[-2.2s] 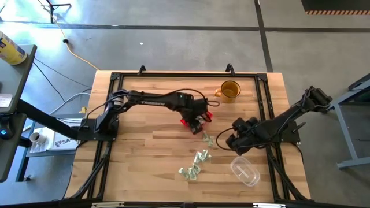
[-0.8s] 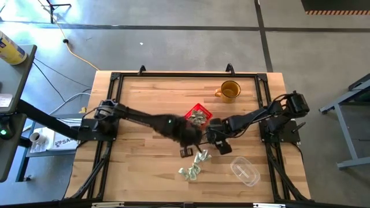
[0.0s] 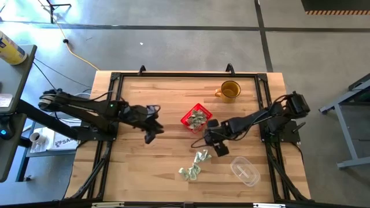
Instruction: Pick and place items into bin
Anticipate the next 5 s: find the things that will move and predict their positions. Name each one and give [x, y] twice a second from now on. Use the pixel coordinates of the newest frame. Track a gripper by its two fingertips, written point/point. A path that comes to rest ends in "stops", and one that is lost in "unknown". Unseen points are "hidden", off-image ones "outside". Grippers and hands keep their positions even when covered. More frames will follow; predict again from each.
robot's left gripper: [163, 127]/[165, 132] [158, 130]/[160, 135] [158, 131]/[159, 137] [158, 133]/[159, 138] [162, 145]/[164, 150] [179, 170]/[178, 178] [185, 171]/[184, 178] [188, 168]/[187, 176] [187, 166]/[183, 179] [185, 166]/[182, 177] [183, 168]/[181, 174]
robot's right gripper: [211, 147]/[208, 137] [213, 148]/[209, 138] [215, 145]/[215, 144] [196, 118]/[197, 117] [204, 134]/[204, 124] [220, 155]/[221, 144] [224, 158]/[224, 147] [224, 158]/[225, 147] [224, 156]/[225, 145] [223, 156]/[225, 145] [223, 153]/[224, 142]

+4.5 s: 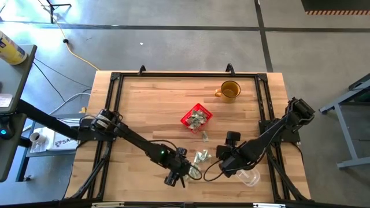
pale green packet: [205, 136] [205, 136] [205, 136] [205, 136] [205, 136] [205, 136] hidden hidden hidden hidden [195, 120]
robot's left gripper: [185, 166]/[182, 177] [183, 168]/[181, 174] [181, 169]/[180, 170] [186, 145]/[186, 146] [193, 115]/[194, 119] [174, 125]/[176, 134] [154, 132]/[158, 137] [153, 131]/[157, 136] [154, 131]/[158, 137] stops
robot's right gripper: [223, 156]/[225, 145] [223, 153]/[224, 142] [222, 152]/[224, 141] [223, 153]/[224, 142] [223, 155]/[225, 144] [215, 145]/[219, 136] [203, 139]/[209, 133] [205, 137]/[210, 134] [210, 140]/[210, 140] [198, 121]/[198, 121] [194, 119]/[197, 116]

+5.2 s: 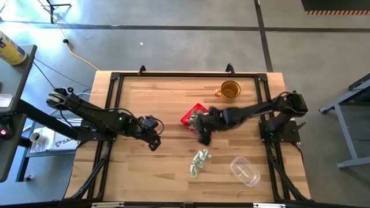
pale green packet: [204, 155] [204, 155] hidden [202, 155] hidden hidden [198, 154] stops
pale green packet: [198, 156] [198, 156] [197, 156] [197, 156] [197, 156] [196, 156] [193, 155] [190, 154] stops
robot's right gripper: [200, 131]/[202, 124] [208, 156]/[206, 149] [205, 156]/[203, 149] [204, 154]/[203, 149] [203, 154]/[200, 147] [205, 157]/[199, 150] [202, 155]/[199, 148] [201, 151]/[201, 150] [201, 145]/[201, 144] [202, 156]/[199, 149] [201, 158]/[198, 149]

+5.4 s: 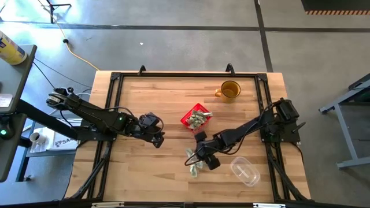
pale green packet: [197, 153] hidden hidden hidden hidden hidden [194, 121] stops
robot's left gripper: [161, 129]/[165, 133] [161, 128]/[165, 132] [161, 127]/[165, 132] [161, 127]/[165, 132] [161, 127]/[165, 132] [161, 128]/[165, 134] [162, 130]/[166, 135] [176, 148]/[178, 153] [187, 158]/[186, 165] [192, 150]/[188, 160] [192, 150]/[187, 158]
robot's right gripper: [200, 159]/[196, 150] [199, 156]/[195, 148] [201, 154]/[200, 151] [197, 141]/[197, 140] [203, 116]/[203, 116] [202, 122]/[204, 116] [207, 139]/[208, 131] [223, 164]/[223, 156] [226, 178]/[227, 170] [222, 173]/[222, 164] [220, 164]/[220, 156]

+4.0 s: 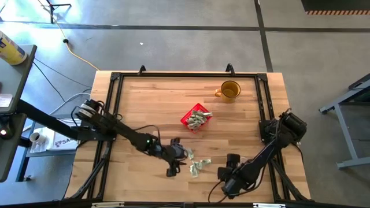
pale green packet: [190, 154] hidden hidden hidden hidden [197, 120] stops
pale green packet: [205, 162] [205, 162] [205, 162] [205, 162] [205, 162] [205, 162] [205, 162] [205, 162] [205, 155] [204, 139] [203, 125]
robot's left gripper: [187, 158]/[186, 165] [192, 150]/[188, 160] [192, 150]/[187, 158] [190, 153]/[188, 156] [193, 138]/[193, 139] [191, 120]/[192, 123] [183, 123]/[186, 130] [173, 151]/[174, 158] [170, 157]/[171, 164] [169, 156]/[171, 164] [164, 155]/[166, 162]
robot's right gripper: [226, 178]/[227, 170] [222, 173]/[222, 164] [220, 164]/[220, 156] [219, 162]/[220, 154] [226, 158]/[228, 151] [224, 156]/[226, 149] [218, 156]/[220, 150] [212, 167]/[211, 158] [209, 167]/[206, 158] [205, 160]/[205, 160] [205, 124]/[205, 123]

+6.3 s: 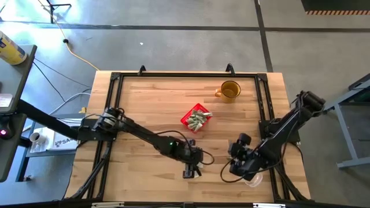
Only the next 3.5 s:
pale green packet: [198, 165] hidden hidden hidden hidden hidden [196, 119] [196, 119]
robot's left gripper: [198, 158]/[198, 168] [200, 159]/[200, 169] [196, 160]/[196, 161] [201, 125]/[201, 126] [196, 116]/[196, 118] [190, 119]/[191, 128] [196, 169]/[190, 179] [200, 165]/[195, 174]
robot's right gripper: [226, 157]/[230, 147] [225, 156]/[229, 146] [225, 153]/[229, 143] [224, 150]/[229, 141] [227, 156]/[232, 146] [220, 156]/[223, 146] [221, 160]/[223, 149] [226, 165]/[229, 156]

